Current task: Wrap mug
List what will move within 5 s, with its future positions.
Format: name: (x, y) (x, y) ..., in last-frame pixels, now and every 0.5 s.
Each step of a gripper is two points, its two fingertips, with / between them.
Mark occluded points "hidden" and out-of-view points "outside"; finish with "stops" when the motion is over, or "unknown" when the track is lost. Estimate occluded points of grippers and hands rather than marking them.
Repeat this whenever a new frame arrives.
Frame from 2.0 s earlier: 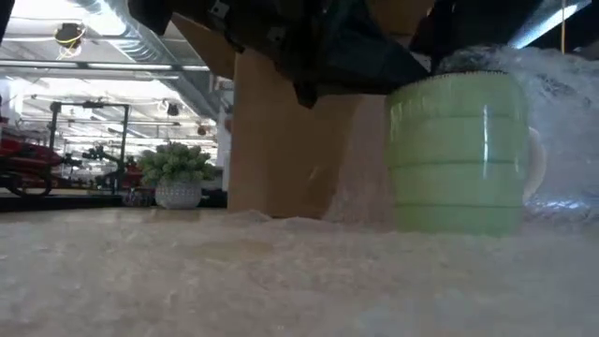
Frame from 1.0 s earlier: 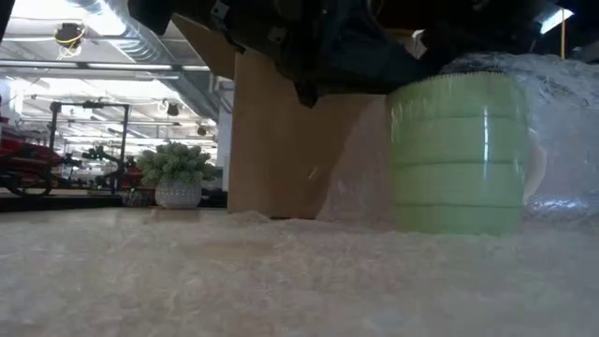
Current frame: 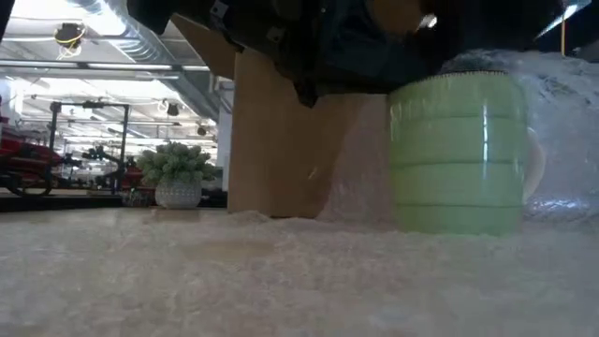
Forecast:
green mug: (460, 154) (461, 154) (463, 154) (463, 154) (463, 154) (461, 154) (461, 154) (461, 154) (465, 153) (473, 153) (473, 154)

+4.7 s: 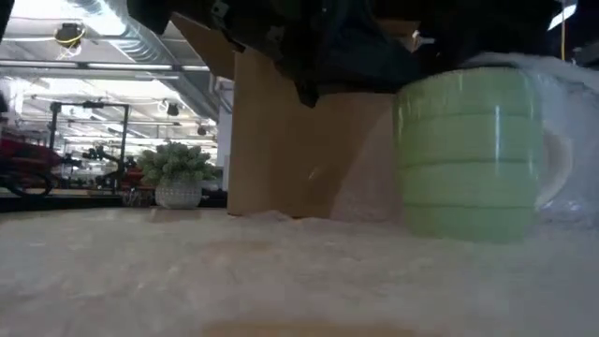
green mug: (473, 154) (473, 154) (471, 154) (471, 154) (471, 154) (471, 154) (471, 154) (465, 154) (443, 156) (421, 157) (402, 157)
bubble wrap sheet: (361, 229) (361, 229) (361, 229) (361, 229) (361, 229) (359, 229) (345, 225) (345, 210) (408, 174) (458, 146) (454, 150)
left gripper: (442, 86)/(432, 82) (440, 84)/(431, 81) (431, 64)/(422, 58) (310, 44)/(297, 37) (143, 106)/(126, 101) (28, 197)/(10, 194) (44, 193)/(28, 191) (70, 137)/(53, 136) (221, 71)/(206, 70) (349, 30)/(335, 27) (377, 72)/(366, 67)
right gripper: (453, 73)/(472, 71) (453, 71)/(472, 69) (467, 48)/(482, 43) outside outside outside outside outside outside (525, 48)/(544, 42) (511, 48)/(530, 62)

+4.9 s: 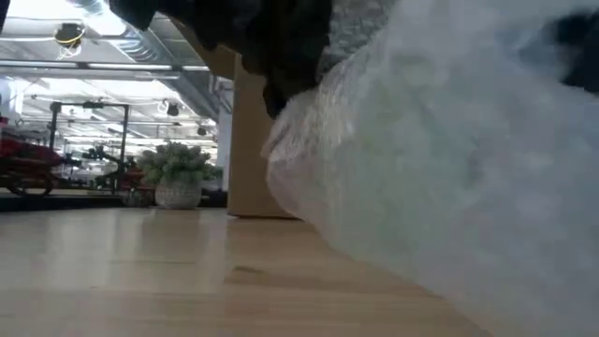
green mug: (402, 157) (398, 157) (423, 145) (421, 144) (421, 141) (430, 144) (424, 150) (395, 163) (366, 175) (358, 178) (358, 178)
bubble wrap sheet: (454, 150) (454, 150) (461, 131) (459, 136) (459, 137) (459, 145) (454, 153) (441, 162) (428, 171) (400, 166) (389, 156)
left gripper: (376, 73)/(365, 67) (382, 70)/(370, 66) (404, 21)/(376, 36) (296, 51)/(274, 47) (350, 122)/(332, 115) (418, 66)/(394, 81) (456, 38)/(429, 64) (449, 52)/(427, 71) (441, 66)/(424, 79) (432, 72)/(420, 81) (398, 66)/(380, 80)
right gripper: (510, 47)/(529, 61) (517, 54)/(535, 66) (473, 33)/(491, 42) (454, 37)/(473, 45) (457, 37)/(476, 44) (470, 43)/(491, 47) (477, 44)/(499, 45) (475, 37)/(496, 35) (473, 30)/(492, 25) (430, 19)/(449, 21) (406, 45)/(425, 40)

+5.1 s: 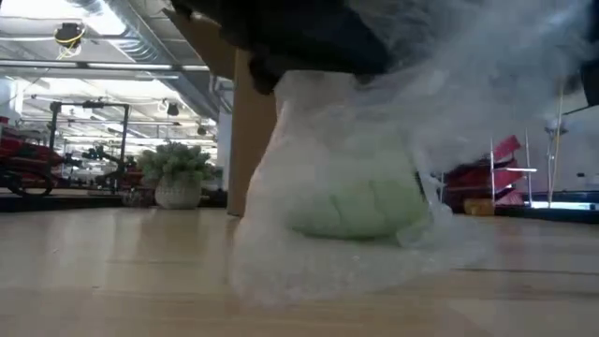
green mug: (358, 178) (358, 178) (360, 178) (386, 180) (410, 182) (412, 180) (436, 165) (480, 152) (498, 157) (516, 163) (525, 161)
bubble wrap sheet: (388, 154) (398, 168) (385, 172) (379, 154) (360, 170) (372, 173) (470, 175) (488, 162) (492, 159) (495, 155) (488, 171)
left gripper: (389, 64)/(370, 80) (249, 45)/(229, 39) (279, 124)/(267, 119) (304, 148)/(281, 150) (304, 170)/(285, 167) (311, 156)/(294, 153) (347, 158)/(337, 163) (361, 146)/(352, 154) (348, 132)/(339, 140) (335, 118)/(326, 127) (306, 118)/(297, 126)
right gripper: (402, 51)/(421, 45) (354, 94)/(365, 96) (369, 70)/(379, 73) (398, 51)/(412, 54) (449, 61)/(464, 67) (464, 95)/(479, 134) (479, 117)/(504, 122) (490, 73)/(522, 77) (476, 67)/(504, 72) (461, 62)/(486, 67) (485, 74)/(506, 71)

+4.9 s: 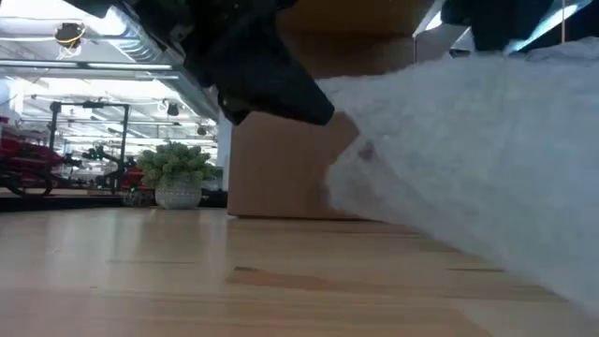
green mug: (524, 161) (526, 161) (533, 161) (526, 161) (526, 162) (526, 163) (525, 164) (517, 164) (517, 164) (507, 163) (496, 161)
bubble wrap sheet: (487, 164) (491, 195) (491, 198) (491, 198) (475, 180) (459, 161) (448, 143) (468, 130) (487, 133) (488, 136) (491, 143)
left gripper: (333, 112)/(324, 122) (222, 137)/(213, 141) (230, 125)/(221, 132) (325, 77)/(318, 90) (327, 52)/(317, 62) (325, 28)/(312, 34) (323, 7)/(307, 11) outside outside (380, 21)/(367, 32) (453, 49)/(444, 58)
right gripper: (485, 70)/(505, 67) (485, 85)/(507, 82) (456, 97)/(483, 91) (448, 99)/(474, 94) (454, 97)/(480, 92) (462, 95)/(486, 90) (470, 93)/(493, 88) (483, 86)/(507, 84) (501, 86)/(524, 84) (501, 81)/(524, 79) (499, 75)/(522, 73)

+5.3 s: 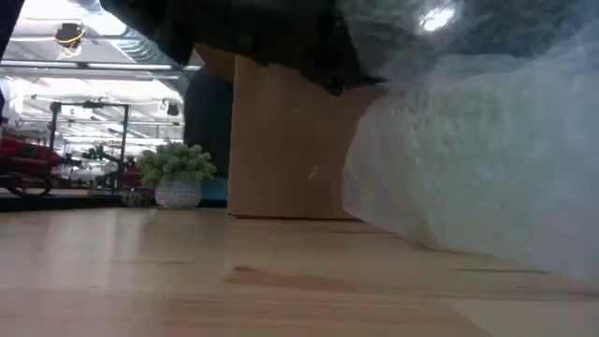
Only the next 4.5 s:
green mug: (496, 161) (484, 156) (490, 160) (495, 166) (494, 168) (505, 160) (517, 160) (517, 160) (513, 160) (510, 159)
bubble wrap sheet: (491, 140) (494, 140) (495, 140) (495, 140) (495, 139) (505, 142) (507, 141) (505, 140) stops
left gripper: (449, 61)/(438, 69) (372, 91)/(363, 98) (404, 75)/(395, 83) (439, 57)/(430, 66) (438, 55)/(429, 65) (440, 53)/(431, 64) (436, 55)/(428, 67) (439, 62)/(430, 72) (444, 68)/(434, 78) (449, 75)/(438, 84)
right gripper: (496, 75)/(519, 73) (488, 66)/(514, 65) (505, 69)/(529, 70) (521, 74)/(542, 76) (527, 75)/(548, 77) (544, 64)/(564, 62) (551, 63)/(572, 61) (550, 62)/(570, 60) (546, 60)/(567, 58) (543, 58)/(563, 56)

